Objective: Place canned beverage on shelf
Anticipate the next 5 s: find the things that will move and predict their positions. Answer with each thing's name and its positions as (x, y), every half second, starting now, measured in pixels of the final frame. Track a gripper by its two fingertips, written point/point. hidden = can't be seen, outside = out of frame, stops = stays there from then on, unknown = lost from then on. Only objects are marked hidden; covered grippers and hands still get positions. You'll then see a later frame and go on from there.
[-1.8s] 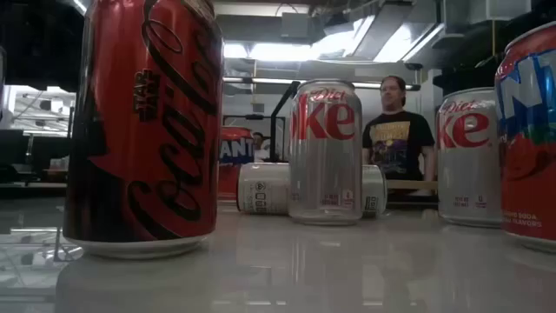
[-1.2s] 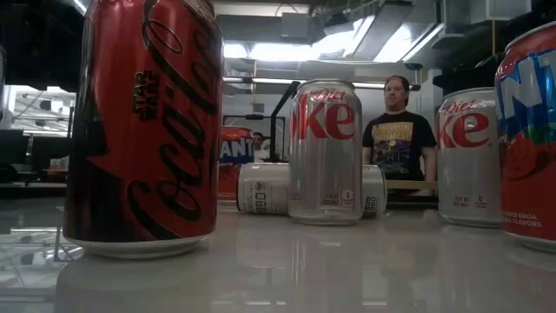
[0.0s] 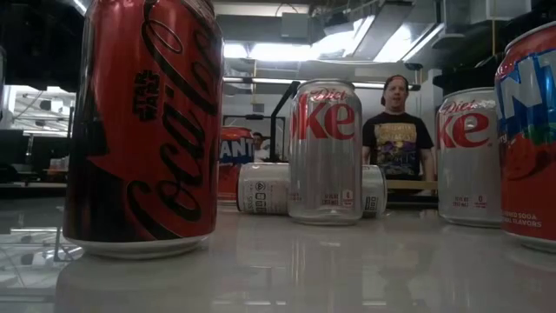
robot's right gripper: (434, 84)/(434, 84) (434, 84)/(434, 84) (438, 81)/(438, 81) (442, 68)/(435, 74) (447, 61)/(431, 78) (453, 27)/(435, 52) outside/(429, 17) outside outside outside outside/(399, 0)

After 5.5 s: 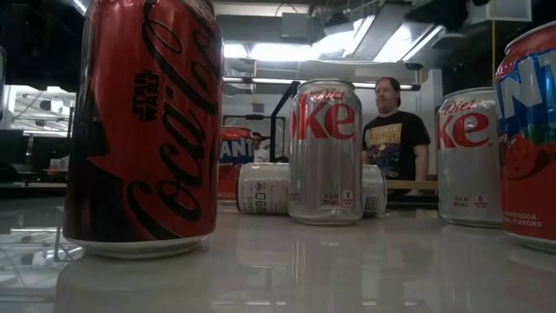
robot's right gripper: outside/(406, 21) (440, 67)/(428, 80) (469, 92)/(470, 98) (479, 109)/(484, 111) (482, 125)/(485, 126) (494, 149)/(493, 148) (487, 149)/(483, 150) (494, 151)/(488, 150) (504, 163)/(496, 161) (503, 146)/(485, 150) (509, 121)/(486, 127)

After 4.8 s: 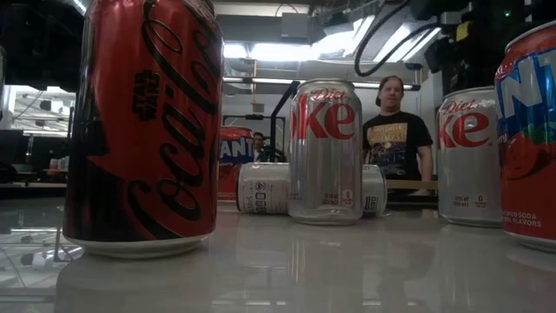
robot's left gripper: (151, 79)/(127, 58) (151, 79)/(127, 58) (151, 79)/(127, 58) (151, 79)/(127, 58) (151, 79)/(127, 58) (151, 79)/(127, 58) (151, 79)/(127, 58) (151, 79)/(127, 58) (151, 79)/(127, 58) (151, 79)/(127, 58) (152, 68)/(128, 45)
robot's right gripper: (511, 126)/(488, 131) (495, 116)/(477, 120) (489, 119)/(470, 122) (495, 137)/(475, 139) (498, 142)/(478, 143) (497, 143)/(475, 143) (500, 143)/(473, 143) (500, 143)/(473, 143) (487, 129)/(463, 130) (482, 103)/(461, 106) (444, 61)/(438, 83)

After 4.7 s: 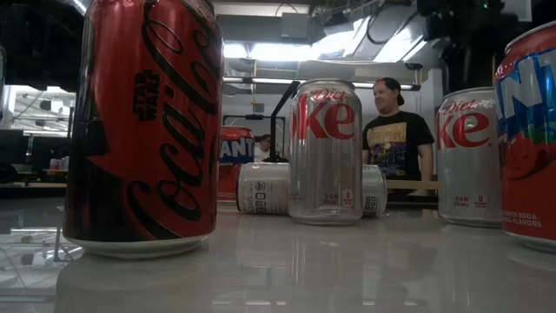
robot's left gripper: (151, 79)/(127, 58) (152, 53)/(128, 26) (151, 39)/(136, 5) (169, 33)/outside (190, 52)/(179, 23) (172, 82)/(162, 58) (161, 109)/(150, 93) (174, 123)/(168, 113) (178, 118)/(174, 110) (182, 103)/(178, 93) (213, 7)/outside
robot's right gripper: (466, 85)/(451, 94) (439, 58)/(434, 81) (418, 54)/(417, 77) (411, 52)/(412, 75) stops

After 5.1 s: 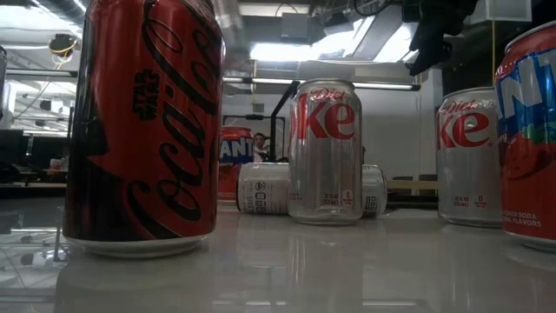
robot's left gripper: outside outside (307, 53)/(316, 41) (304, 99)/(315, 91) (303, 114)/(313, 107) (300, 123)/(311, 117) stops

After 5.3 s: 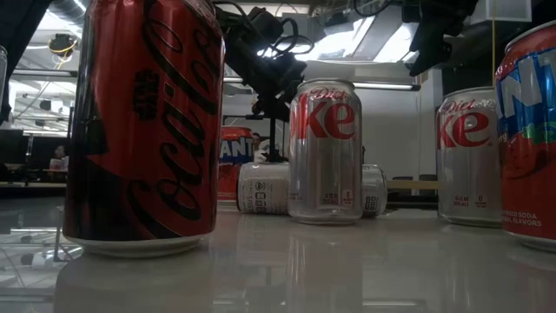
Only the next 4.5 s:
robot's left gripper: (300, 123)/(314, 115) (299, 125)/(316, 113) (297, 110)/(314, 97) (288, 70)/(304, 53) (256, 44)/(267, 24) (204, 57)/(214, 34) (156, 38)/outside (54, 12)/outside outside outside
robot's right gripper: (411, 52)/(412, 75) (411, 52)/(412, 75) (411, 52)/(412, 75) (411, 52)/(412, 75) (411, 51)/(412, 75) (407, 37)/(403, 65) (407, 11)/(397, 44) outside/(403, 32) stops

